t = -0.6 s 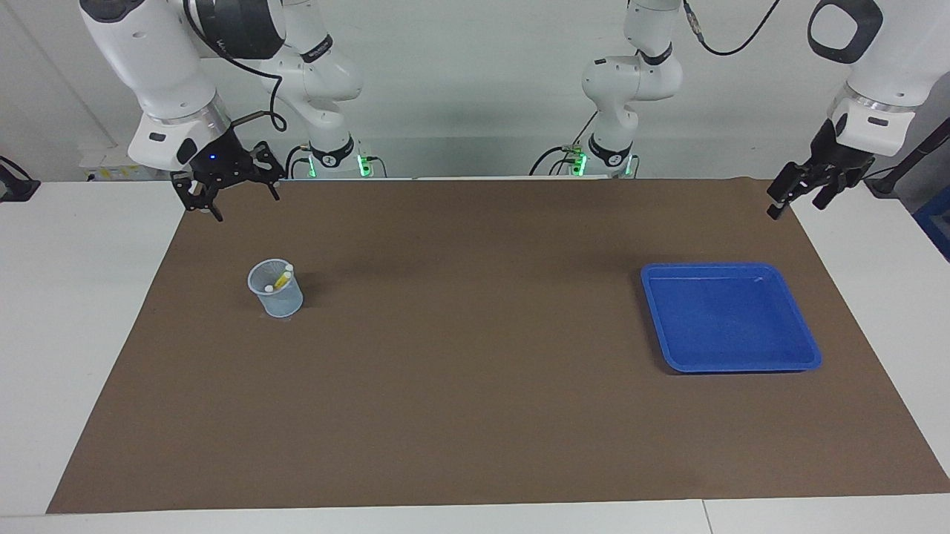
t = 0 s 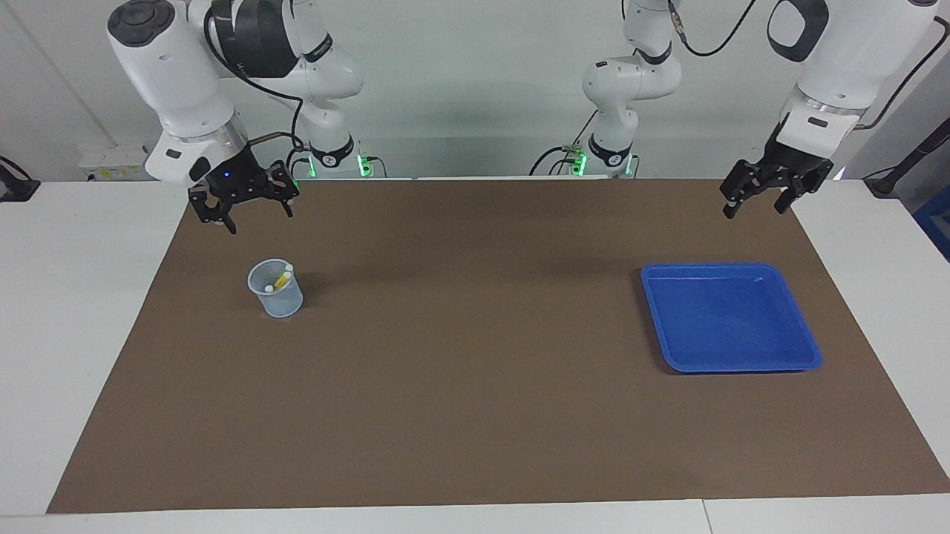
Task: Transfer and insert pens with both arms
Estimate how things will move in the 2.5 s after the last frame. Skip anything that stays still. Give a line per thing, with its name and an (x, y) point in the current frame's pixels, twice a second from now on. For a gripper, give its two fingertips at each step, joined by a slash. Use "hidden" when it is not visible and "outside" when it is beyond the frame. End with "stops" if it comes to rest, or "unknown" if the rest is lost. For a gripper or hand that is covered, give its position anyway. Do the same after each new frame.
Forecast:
robot's right gripper: (235, 231)/(287, 216) (225, 227)/(278, 214) (220, 228)/(273, 216) (207, 226)/(260, 216) stops

